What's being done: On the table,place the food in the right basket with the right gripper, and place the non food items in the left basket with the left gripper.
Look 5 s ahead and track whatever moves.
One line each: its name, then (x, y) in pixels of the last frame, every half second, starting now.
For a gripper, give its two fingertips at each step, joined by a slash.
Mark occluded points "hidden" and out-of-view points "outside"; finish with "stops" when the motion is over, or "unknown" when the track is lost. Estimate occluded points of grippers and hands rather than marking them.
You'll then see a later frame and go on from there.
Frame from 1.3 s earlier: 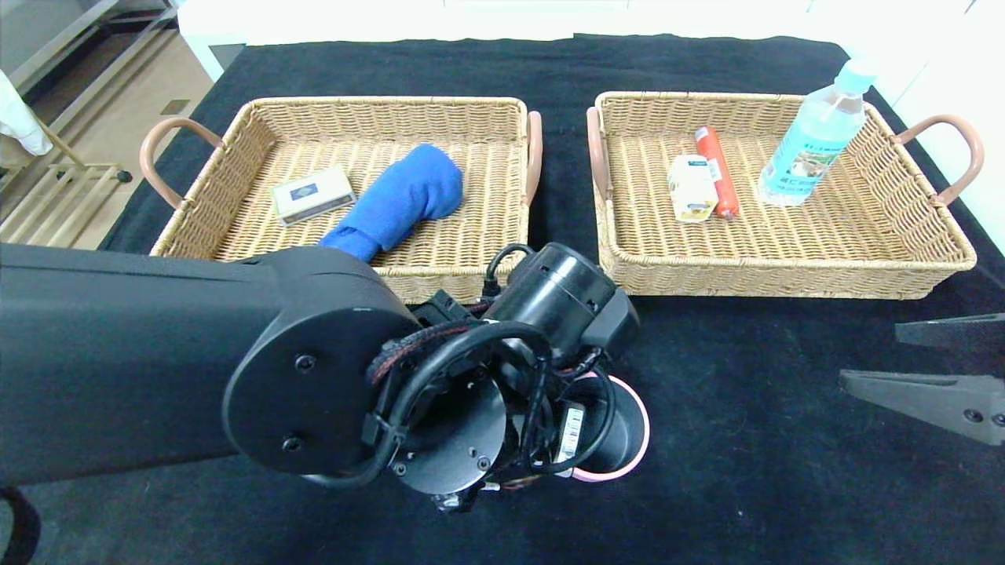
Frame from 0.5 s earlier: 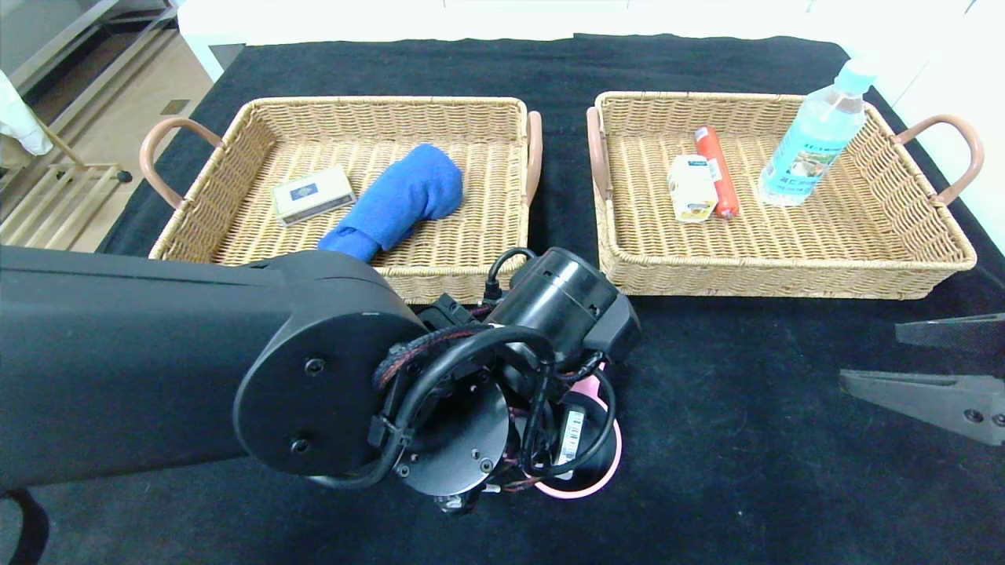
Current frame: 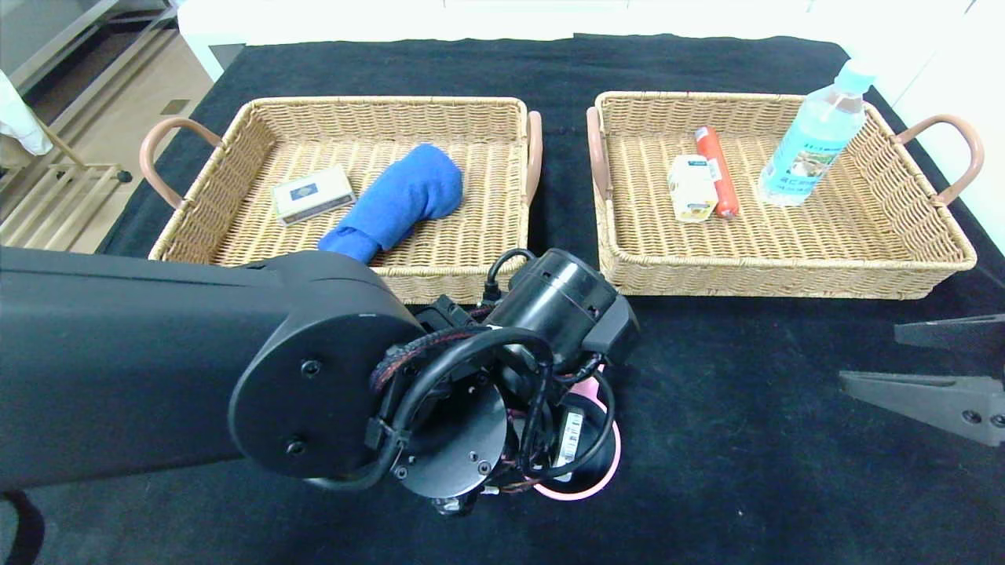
pink saucepan: (575, 438) (553, 386) (531, 335) (462, 252) (386, 163) (350, 150) (335, 160) (330, 180) (328, 190) stops
robot's left gripper: (522, 424)/(531, 426) (516, 407)/(525, 409) (479, 335)/(489, 337) (411, 239)/(421, 240) (343, 174)/(352, 173) (310, 155)/(317, 153) (298, 160)/(305, 159) (282, 170)/(328, 158) (271, 171)/(336, 155) (264, 179)/(341, 176) (213, 236)/(299, 256)
robot's right gripper: (850, 379)/(902, 333) (850, 377)/(903, 331) (851, 378)/(903, 332) (851, 378)/(904, 332) (851, 377)/(904, 332) (850, 377)/(903, 331) (848, 377)/(901, 332) (848, 377)/(902, 332) (849, 376)/(903, 331) (851, 369)/(907, 326) (905, 332)/(980, 309)

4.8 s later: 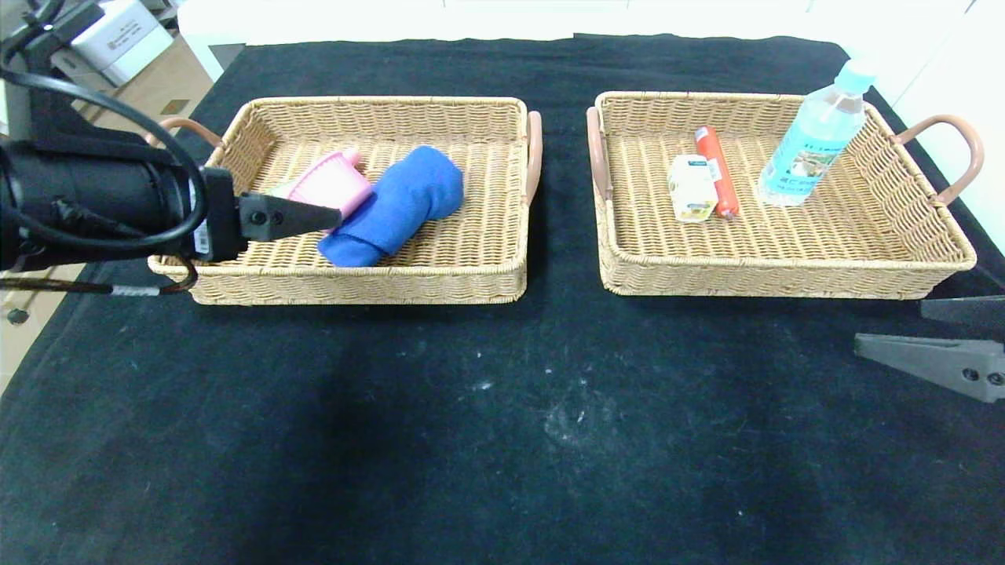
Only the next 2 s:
robot's left gripper: (244, 209)/(326, 218) (134, 275)/(223, 311) outside outside outside
robot's right gripper: (868, 341)/(933, 308) (974, 348)/outside outside outside outside

